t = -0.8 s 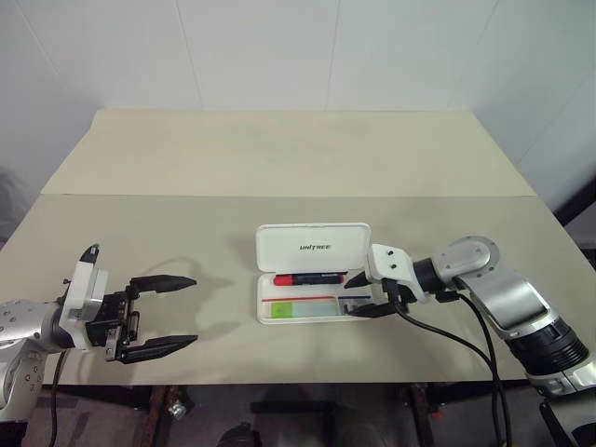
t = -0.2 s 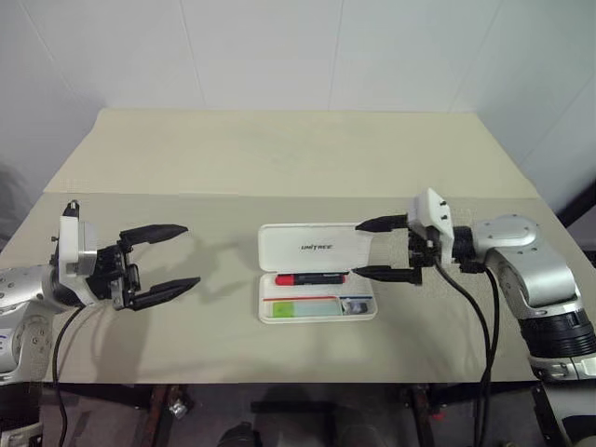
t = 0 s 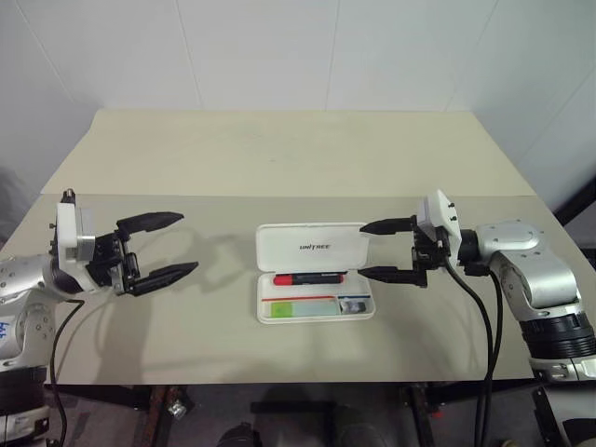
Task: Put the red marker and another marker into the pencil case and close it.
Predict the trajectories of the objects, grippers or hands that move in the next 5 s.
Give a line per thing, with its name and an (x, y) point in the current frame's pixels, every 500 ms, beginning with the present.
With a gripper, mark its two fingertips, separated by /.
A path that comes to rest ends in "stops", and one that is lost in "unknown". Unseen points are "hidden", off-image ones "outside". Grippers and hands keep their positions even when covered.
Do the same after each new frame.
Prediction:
white pencil case: (317, 274) (319, 274) (320, 274) (321, 275) (323, 281) (324, 294) stops
left gripper: (183, 216)/(198, 264) (191, 211)/(197, 232) (215, 209)/(216, 212) (257, 213)/(259, 217) (276, 244)/(277, 249) (283, 291)/(283, 295) (287, 278)/(287, 281) (302, 280)/(301, 283) (304, 270)/(303, 274) (278, 252)/(280, 275) (251, 257)/(255, 308)
right gripper: (359, 230)/(357, 271) (362, 216)/(357, 257) (367, 209)/(359, 249) (376, 214)/(366, 253) (396, 220)/(390, 261) (397, 217)/(395, 261) (391, 218)/(388, 261) (391, 220)/(388, 263) (387, 218)/(383, 261) (384, 212)/(380, 254) (381, 205)/(378, 247)

